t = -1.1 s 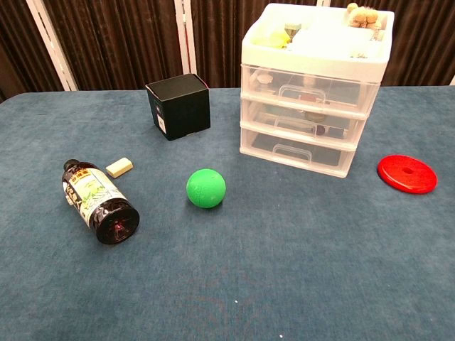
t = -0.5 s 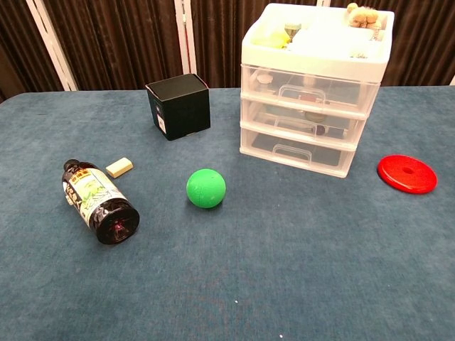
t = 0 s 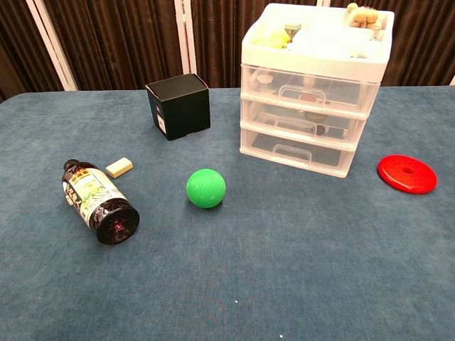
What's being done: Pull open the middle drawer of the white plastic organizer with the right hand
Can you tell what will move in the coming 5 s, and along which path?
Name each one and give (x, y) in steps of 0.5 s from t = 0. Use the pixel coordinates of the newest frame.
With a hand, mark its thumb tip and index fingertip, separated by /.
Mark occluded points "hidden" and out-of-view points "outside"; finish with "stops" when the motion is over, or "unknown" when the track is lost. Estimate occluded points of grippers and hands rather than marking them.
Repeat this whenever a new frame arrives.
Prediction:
clear plastic drawer with stationery: (304, 114) (304, 114) (304, 114) (304, 114) (304, 114) (304, 114) (304, 113) (301, 115) (295, 117) (289, 124) (287, 126)
black and white robot hand: outside (414, 176)/(382, 131) (304, 162)/(294, 132) (259, 151)/(262, 131) (263, 139)/(272, 126) (268, 139)/(280, 129) (271, 133)/(284, 129) (270, 130)/(283, 130) (265, 134)/(278, 134) (249, 150)/(259, 143) (249, 155)/(253, 137)

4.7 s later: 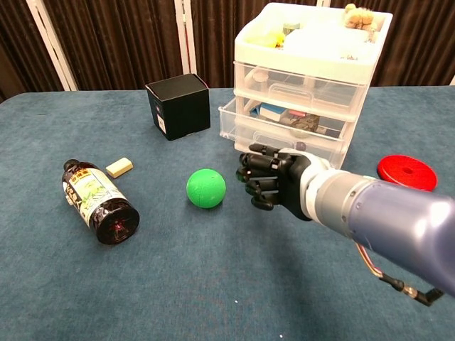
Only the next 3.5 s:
clear plastic drawer with stationery: (287, 126) (287, 126) (287, 126) (288, 128) (281, 138) (275, 147) stops
black and white robot hand: (242, 158)/(250, 147) (254, 153)/(255, 130) (308, 147)/(299, 115) (334, 154)/(317, 142) (329, 170)/(310, 160) (321, 183)/(305, 162) (326, 181)/(319, 129) outside

